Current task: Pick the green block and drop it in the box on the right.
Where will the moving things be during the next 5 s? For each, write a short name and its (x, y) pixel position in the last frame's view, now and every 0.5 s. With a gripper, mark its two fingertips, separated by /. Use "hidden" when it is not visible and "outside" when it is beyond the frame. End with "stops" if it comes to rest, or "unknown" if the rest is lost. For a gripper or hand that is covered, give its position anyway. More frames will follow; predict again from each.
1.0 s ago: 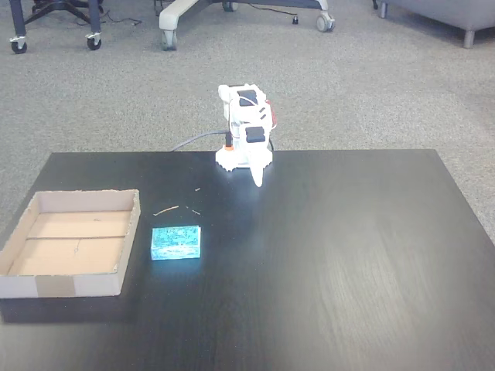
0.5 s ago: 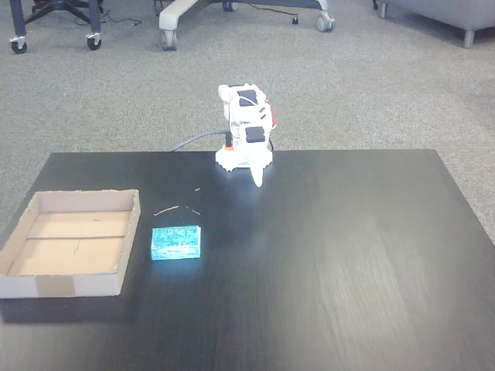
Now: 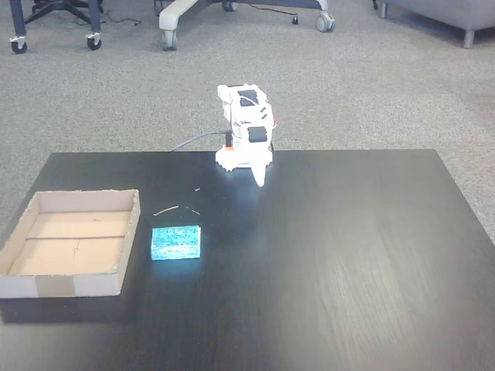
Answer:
green-blue block: (176, 243) (176, 243) (176, 243) (175, 245) (138, 235) (102, 224) (75, 230) stops
white robot gripper: (261, 185)/(261, 182) (193, 175)/(194, 173) (148, 228)/(159, 221) (182, 250)/(184, 234) (142, 240)/(147, 227) (102, 230)/(110, 219) (70, 219)/(93, 217) (187, 191)/(196, 188) (256, 185)/(255, 182) stops

